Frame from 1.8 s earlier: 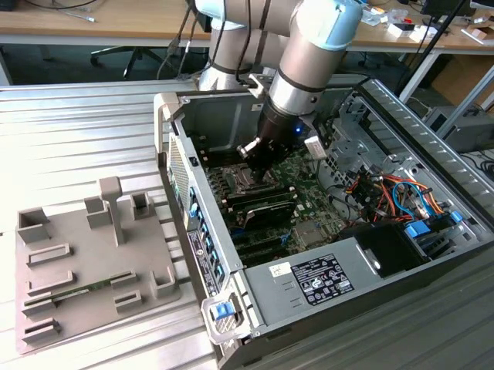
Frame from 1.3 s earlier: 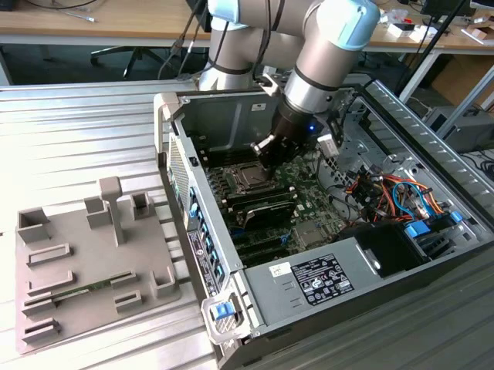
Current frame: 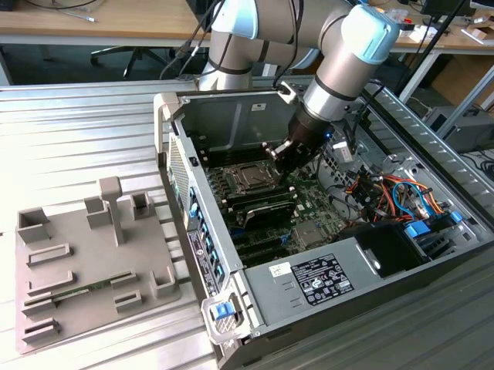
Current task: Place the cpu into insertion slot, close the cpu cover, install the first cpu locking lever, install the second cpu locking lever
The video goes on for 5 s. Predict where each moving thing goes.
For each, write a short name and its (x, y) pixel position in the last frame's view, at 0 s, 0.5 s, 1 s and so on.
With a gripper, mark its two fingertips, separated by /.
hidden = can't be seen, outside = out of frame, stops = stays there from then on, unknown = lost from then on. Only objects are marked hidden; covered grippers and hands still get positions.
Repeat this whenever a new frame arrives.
gripper: (281, 177)/(281, 177) (282, 179)/(281, 180) (279, 181)/(279, 181) (277, 182)/(277, 182) (277, 184)/(277, 184) (280, 184)/(280, 184) (280, 182)/(280, 182) (275, 182)/(275, 182) (269, 183)/(268, 183) (262, 184)/(262, 184) (253, 186)/(253, 186)

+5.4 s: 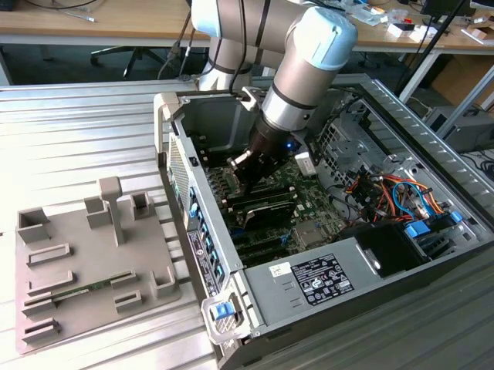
gripper: (248, 187)/(247, 188) (243, 188)/(243, 188) (242, 187)/(241, 187) (241, 186)/(241, 186) (241, 187)/(240, 187) (240, 186)/(240, 186) (240, 186)/(240, 186) (241, 187)/(240, 187) (246, 185)/(246, 185) (257, 182)/(256, 182) (264, 177)/(264, 177)

